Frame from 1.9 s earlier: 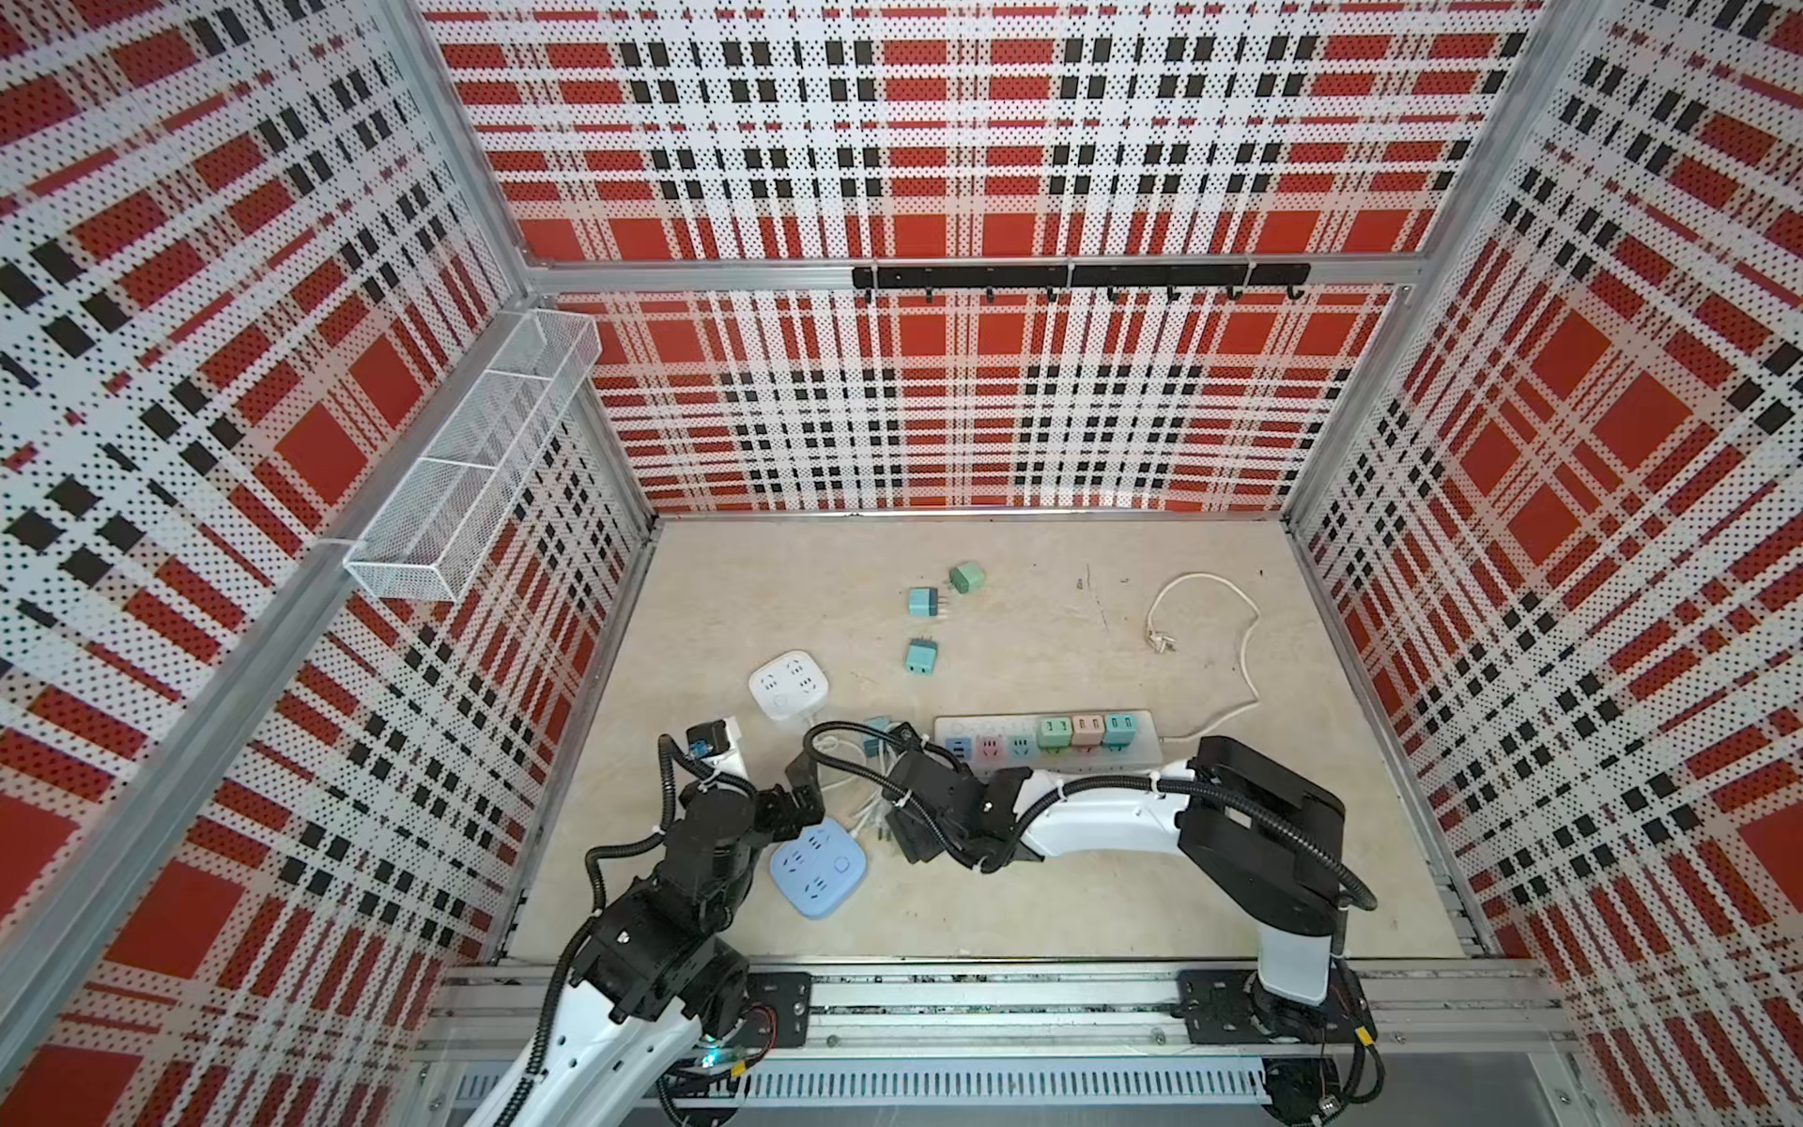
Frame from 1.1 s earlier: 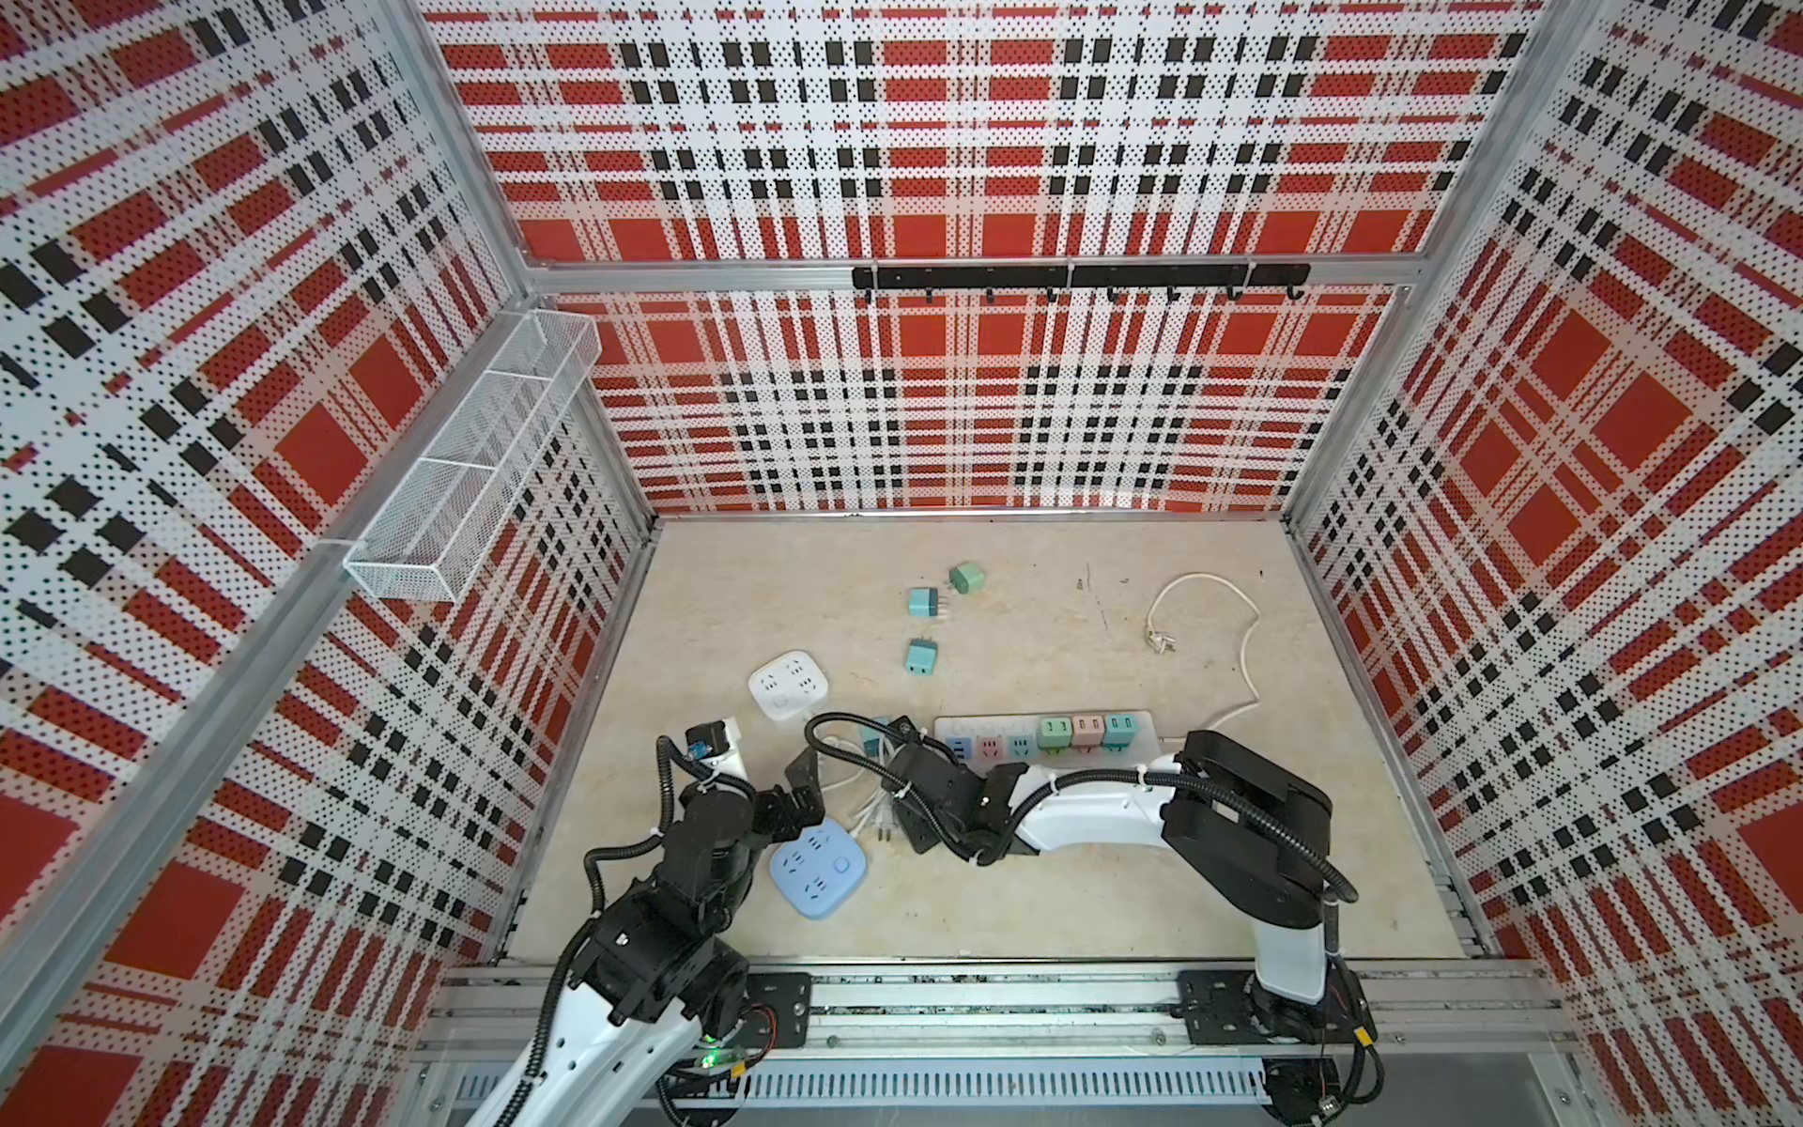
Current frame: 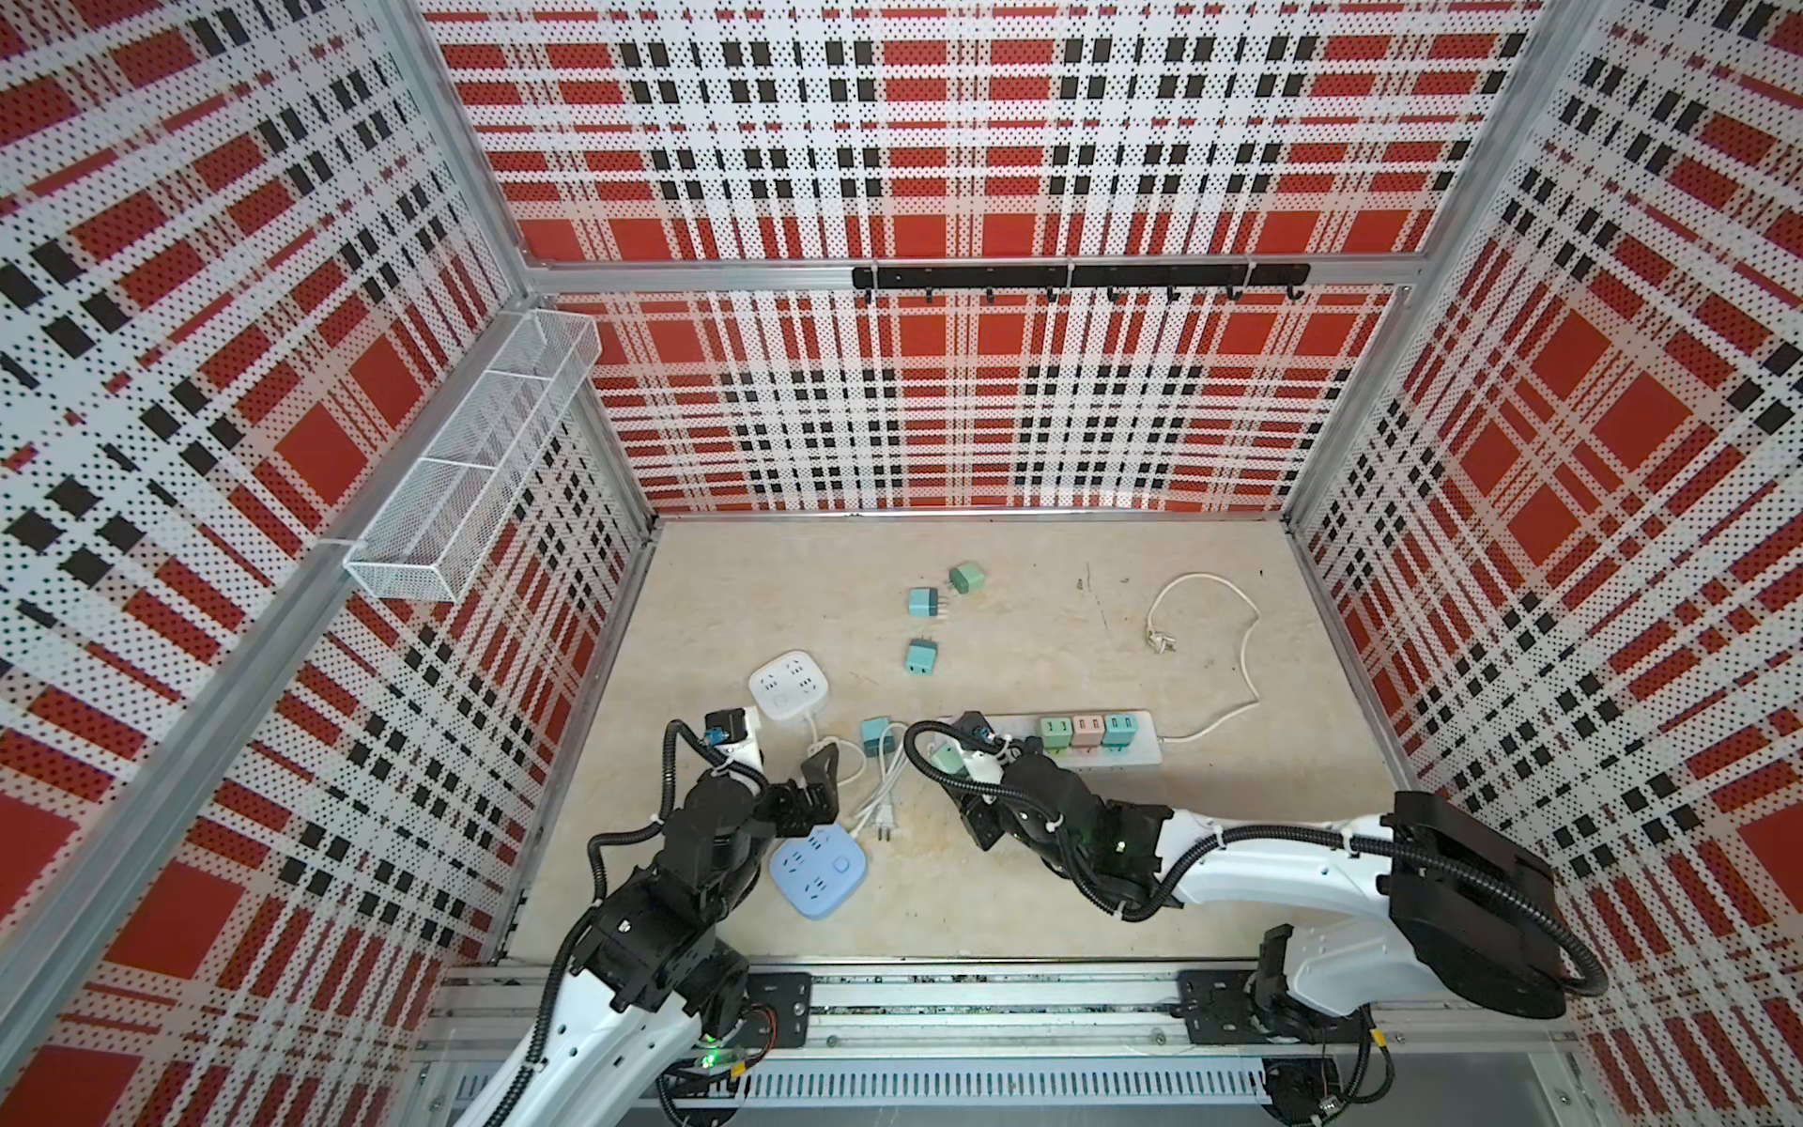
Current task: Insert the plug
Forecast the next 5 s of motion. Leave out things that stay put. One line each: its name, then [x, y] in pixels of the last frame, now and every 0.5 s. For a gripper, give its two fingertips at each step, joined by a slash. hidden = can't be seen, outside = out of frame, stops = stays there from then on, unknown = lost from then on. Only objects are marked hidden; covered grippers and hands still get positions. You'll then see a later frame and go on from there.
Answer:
light green plug: [949, 758] [955, 758] [953, 757] [951, 754] [956, 752] [962, 750] [964, 752] [958, 750] [932, 723] [916, 707] hidden
left gripper: [828, 744]/[834, 800] [849, 757]/[842, 815] [856, 760]/[846, 817] [871, 758]/[865, 816] [899, 756]/[909, 813] [927, 755]/[952, 810] [948, 750]/[973, 793] [955, 740]/[974, 765] [927, 719]/[955, 733] [926, 729]/[958, 737] [963, 773]/[991, 787]
right gripper: [941, 769]/[961, 752] [945, 770]/[967, 751] [944, 771]/[967, 750] [943, 769]/[966, 745] [947, 768]/[971, 741] [951, 767]/[976, 737] [955, 771]/[979, 740] [970, 767]/[998, 736] [1031, 712]/[1089, 681] [1102, 676]/[1150, 671] [1170, 672]/[1162, 717]

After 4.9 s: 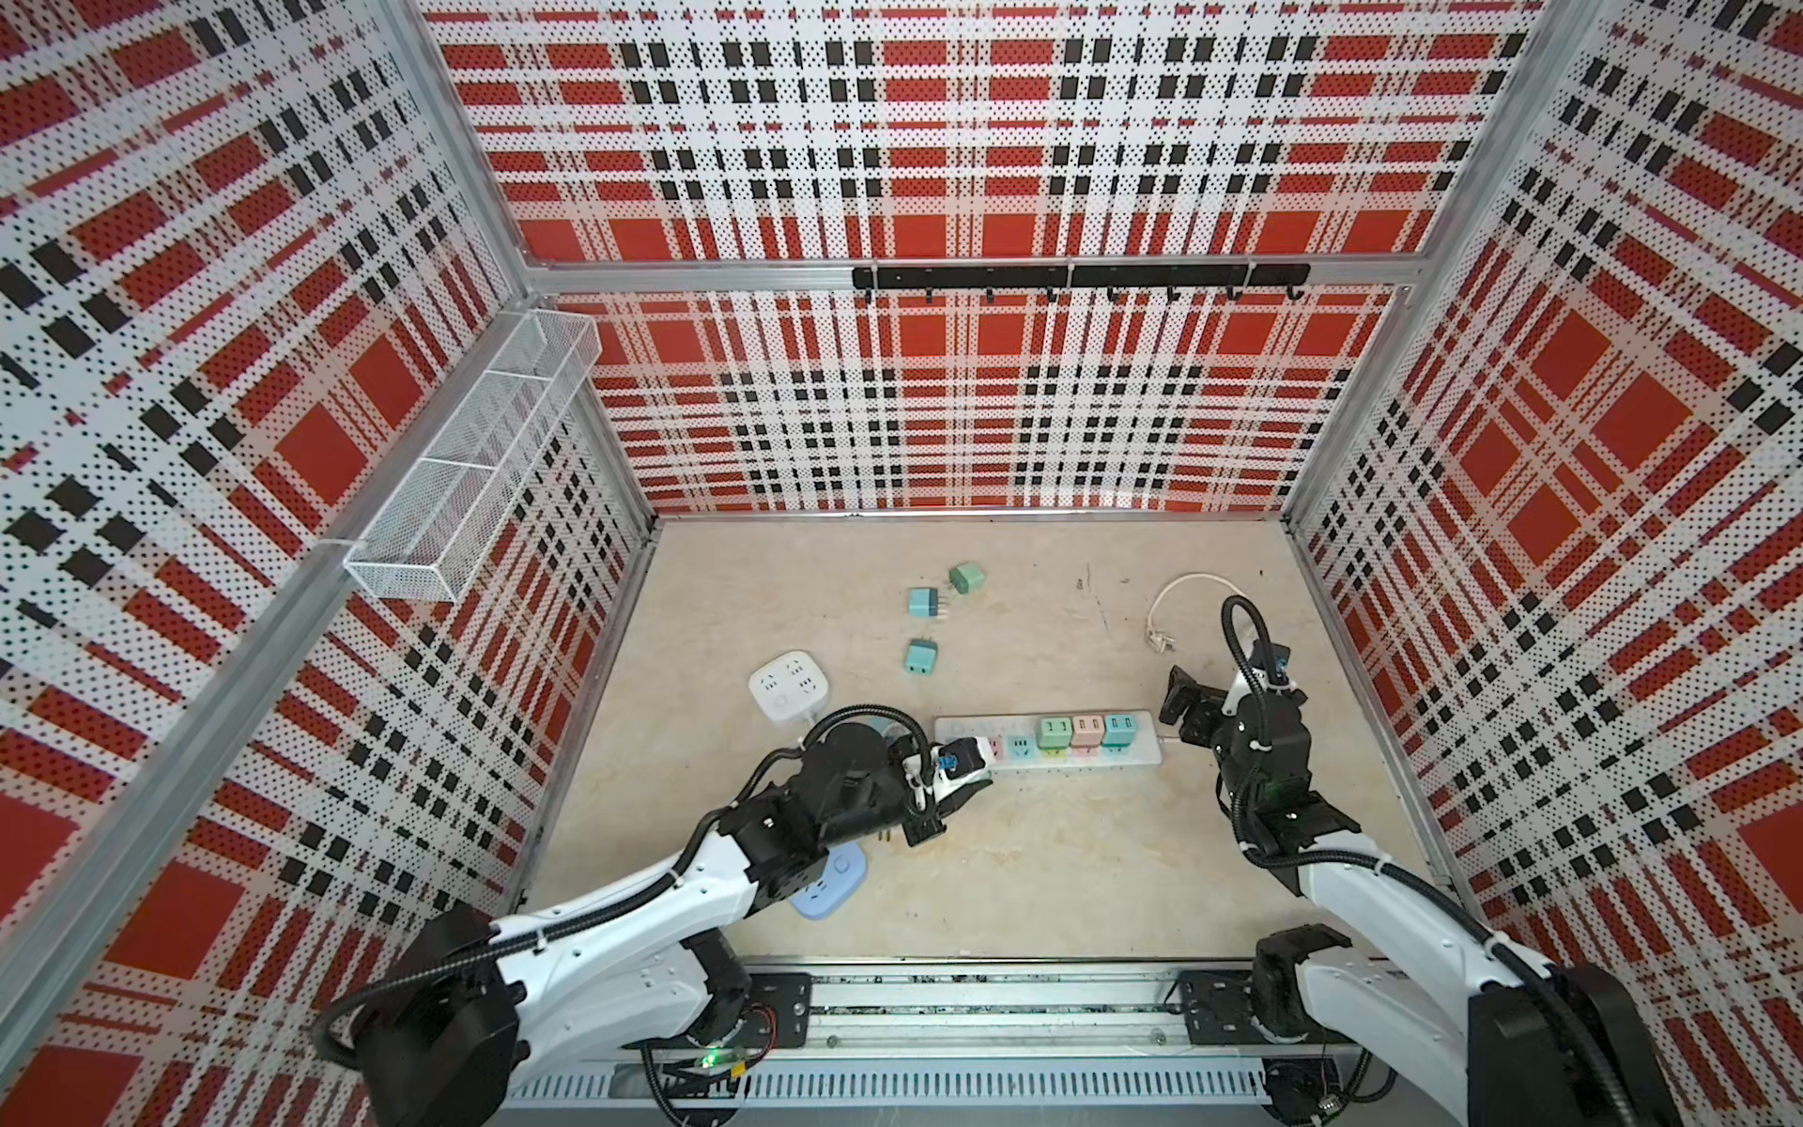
left gripper: [958, 772]/[986, 786] [986, 778]/[1009, 789] [1004, 772]/[1025, 784] [1011, 735]/[1023, 752] [1016, 733]/[1027, 751] [1022, 730]/[1030, 750] [1025, 730]/[1033, 749] [1027, 730]/[1036, 749] [1025, 716]/[1044, 764] [944, 689]/[979, 706] [885, 678]/[922, 686]

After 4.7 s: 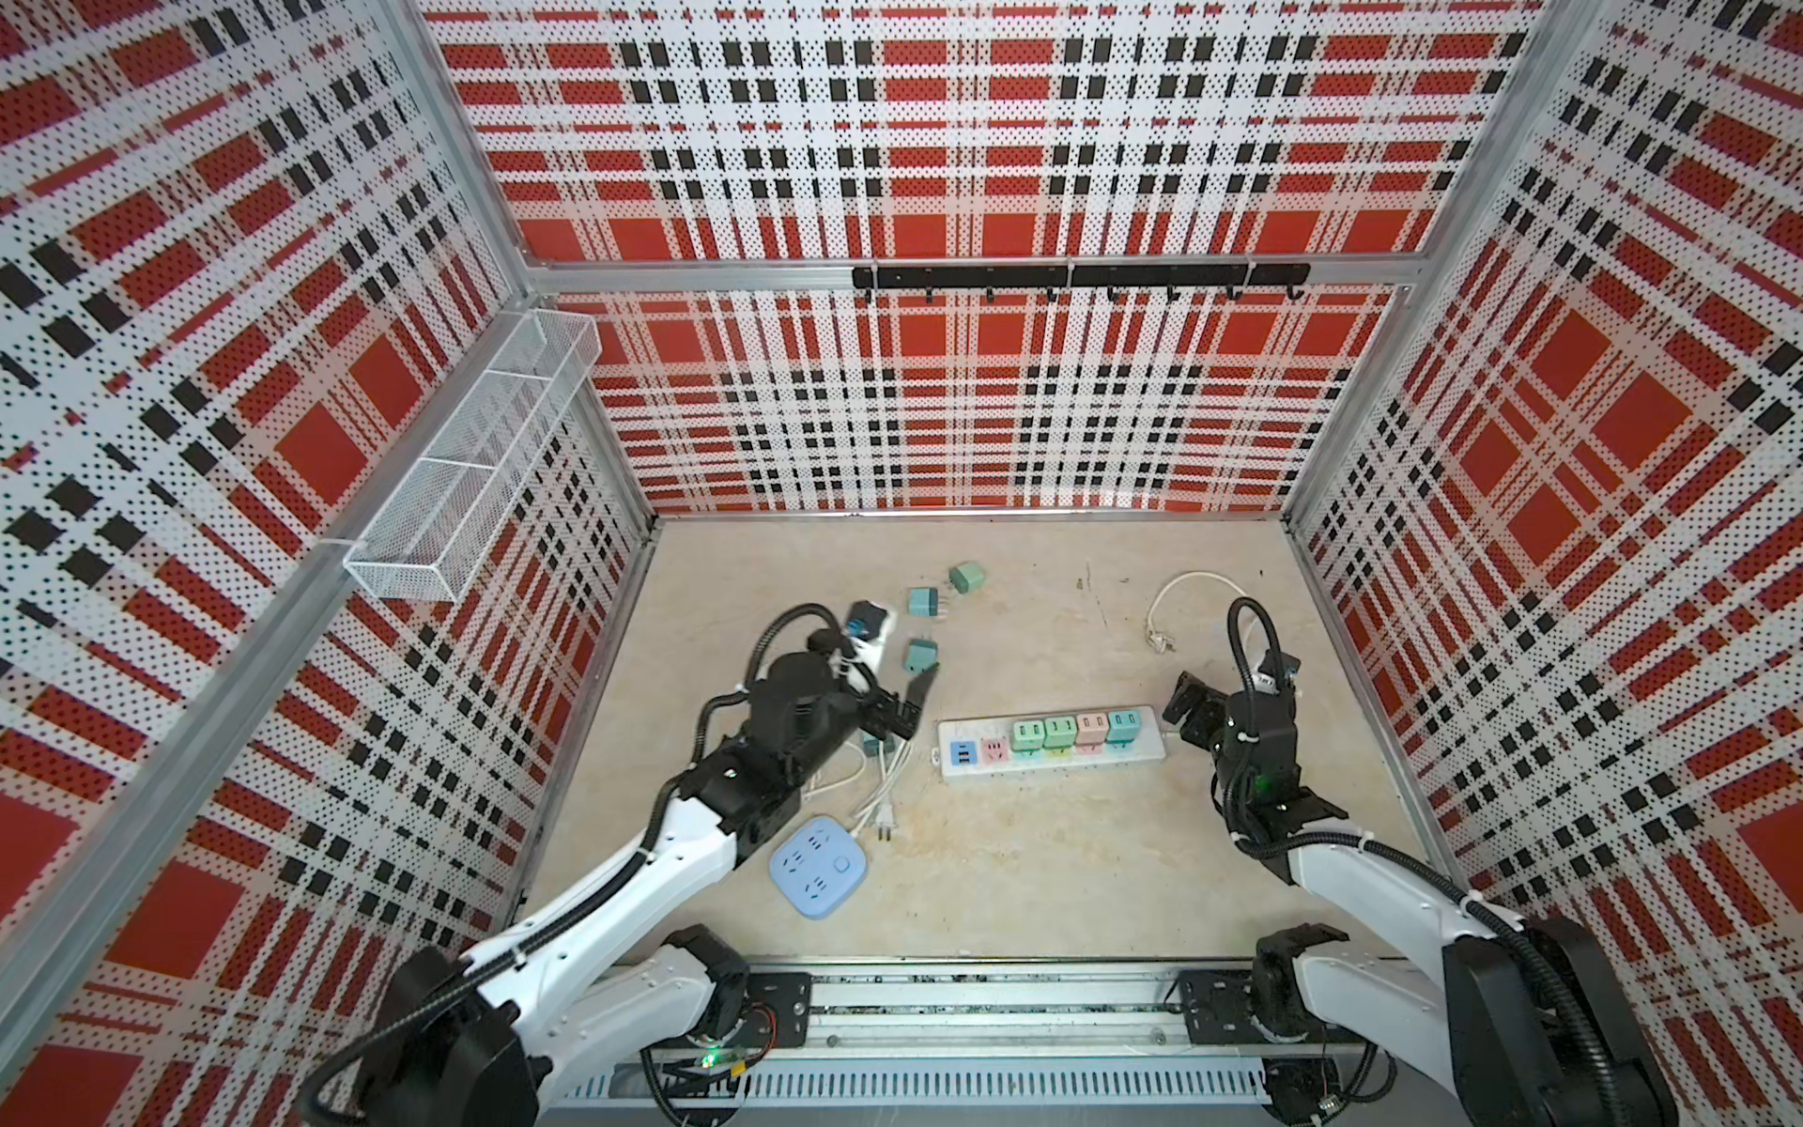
teal plug: [921, 656] [921, 656] [921, 656] [921, 656] [921, 656] [921, 656] [921, 659] [932, 673] [944, 687] hidden hidden
left gripper: [890, 671]/[935, 668] [882, 683]/[914, 699] [873, 695]/[892, 730] [865, 707]/[870, 761] [870, 707]/[870, 766] stops
right gripper: [1183, 673]/[1166, 716] [1135, 656]/[1124, 699] [1087, 640]/[1082, 682] [1040, 623]/[1040, 665] [949, 606]/[952, 648] [896, 611]/[904, 648] [904, 642]/[935, 659] [931, 641]/[951, 668] [958, 640]/[966, 676] [935, 668]/[952, 703] [930, 683]/[949, 715]

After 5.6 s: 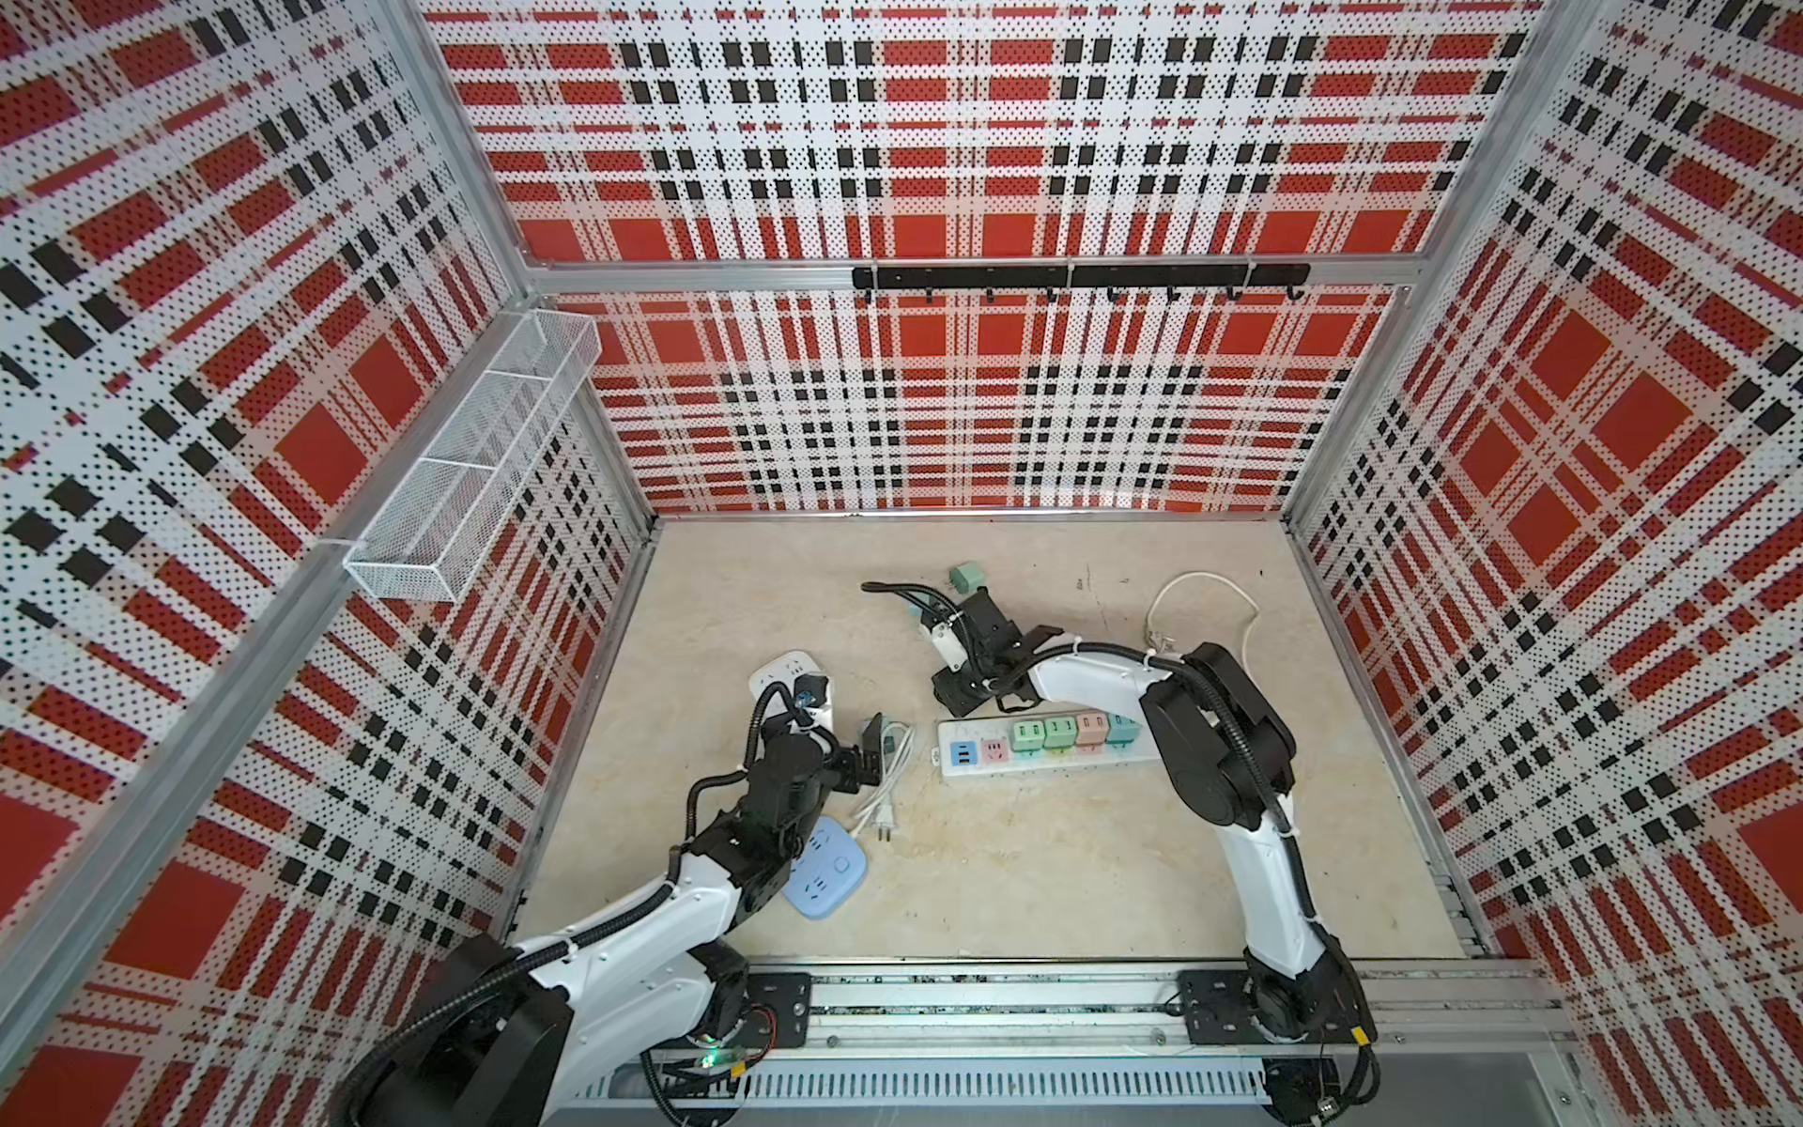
teal plug: hidden hidden [986, 648] [981, 666] [977, 684] [972, 702] [966, 699] [962, 696] [947, 692] [951, 728] [974, 751]
left gripper: [879, 713]/[876, 772] [879, 713]/[876, 772] [879, 713]/[876, 772] [896, 703]/[905, 753] [913, 694]/[934, 734] [930, 685]/[964, 716] [949, 691]/[976, 713] [955, 690]/[980, 709] [944, 686]/[967, 701] [946, 720]/[969, 741] [969, 742]/[985, 765]
right gripper: [935, 685]/[952, 710] [941, 682]/[958, 707] [972, 659]/[1000, 640] [968, 681]/[994, 656] [964, 702]/[989, 672] [961, 724]/[983, 687] [961, 725]/[982, 688] [958, 731]/[980, 686] [956, 739]/[1000, 664] [990, 703]/[1054, 644] [1044, 650]/[1118, 621]

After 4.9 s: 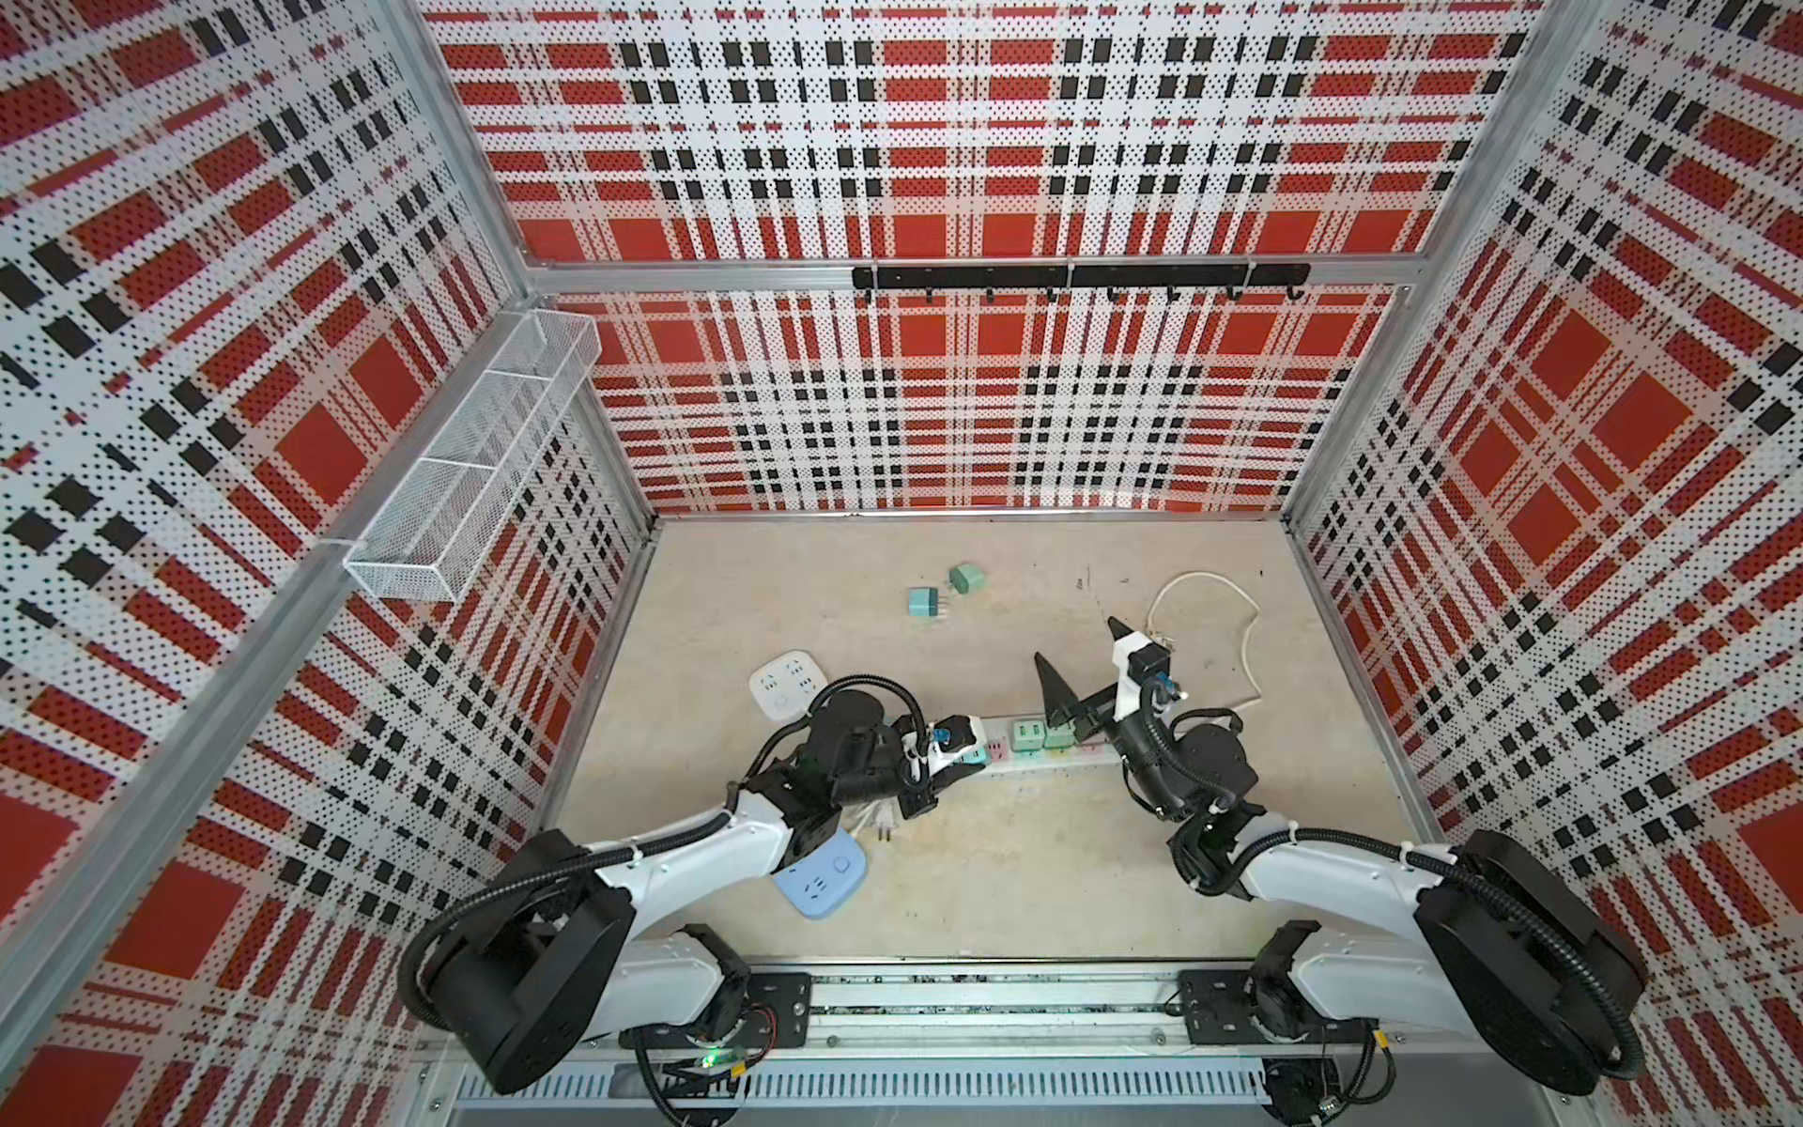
light green plug: [1028, 735] [1028, 735] [1028, 735] [1030, 734] [1032, 733] [1034, 733] [1036, 733] [1038, 733] [1040, 733] [1033, 709] [1028, 663]
teal plug: [969, 752] [995, 744] [997, 738] [999, 737] [1001, 736] [1003, 735] [1005, 735] [1007, 735] [1009, 735] [1002, 708] [999, 658]
long white power strip: [1051, 741] [1051, 741] [1051, 741] [1053, 741] [1055, 741] [1056, 741] [1058, 740] [1060, 739] [1062, 738] [1057, 716] [1052, 678]
left gripper: [964, 744]/[980, 766] [989, 733]/[1003, 758] [992, 727]/[1006, 755] [994, 726]/[1009, 753] [997, 725]/[1011, 751] [1000, 724]/[1014, 749] [957, 729]/[963, 765] [914, 733]/[911, 781] [870, 738]/[859, 797] [840, 724]/[845, 786] [832, 723]/[842, 783]
right gripper: [1037, 654]/[1110, 620] [1073, 637]/[1149, 625] [1082, 631]/[1161, 623] [1082, 631]/[1161, 623] [1082, 631]/[1161, 623] [1082, 631]/[1161, 623] [1074, 677]/[1134, 688] [1067, 723]/[1108, 754] [1059, 769]/[1082, 820] [1038, 757]/[1053, 803] [1030, 712]/[1038, 756]

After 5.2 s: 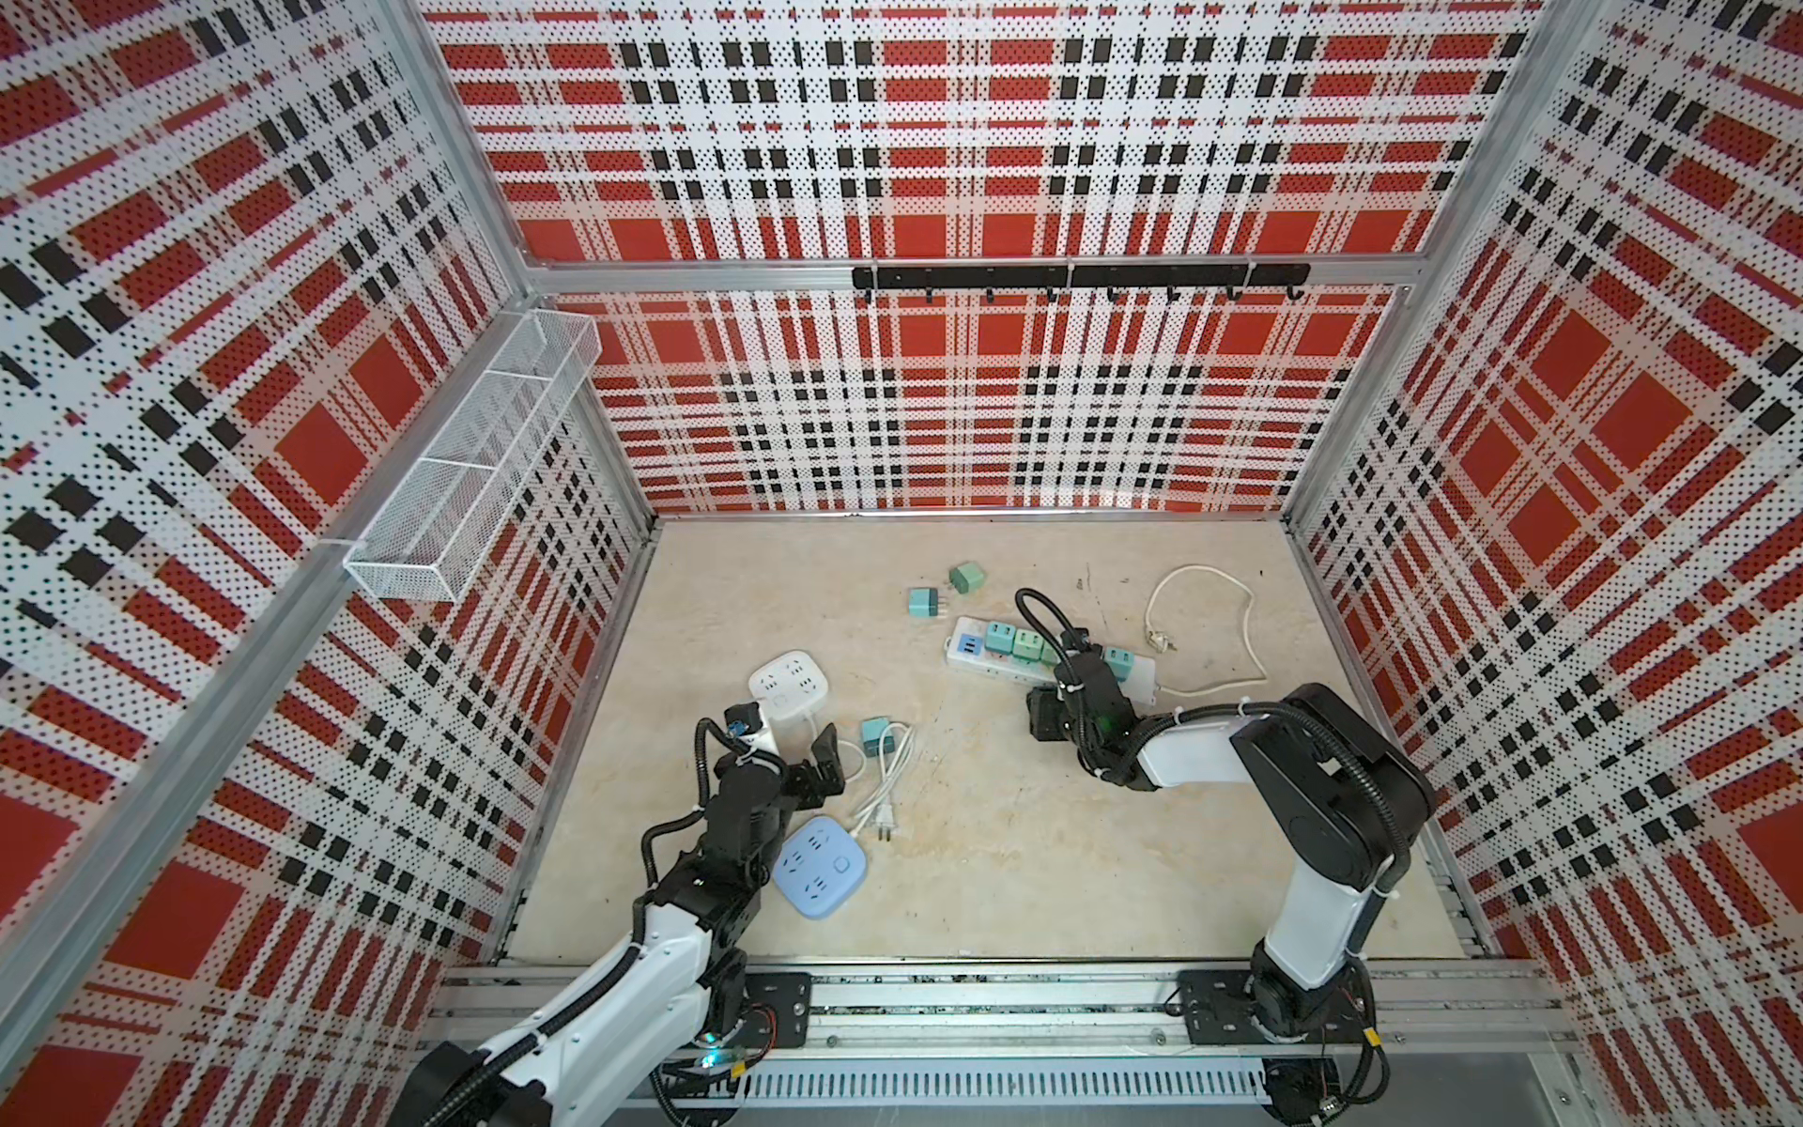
blue square socket block: [817, 868] [817, 868] [817, 868] [817, 868] [821, 868] [844, 872] [866, 876] [936, 858] hidden [980, 831] [997, 826]
left gripper: [831, 724]/[842, 783] [789, 708]/[817, 753] [771, 727]/[802, 765] [732, 735]/[768, 765] [694, 739]/[734, 761] [687, 744]/[728, 765] [680, 749]/[722, 768] [713, 740]/[753, 765] [791, 725]/[815, 768] stops
right gripper: [1031, 693]/[1037, 735] [982, 733]/[999, 787] [920, 784]/[944, 831] [859, 806]/[887, 852] [812, 821]/[844, 868] [817, 840]/[849, 883] [822, 858]/[855, 899] [890, 855]/[922, 893] [932, 840]/[961, 877] [922, 886]/[953, 930] [938, 904]/[969, 949]

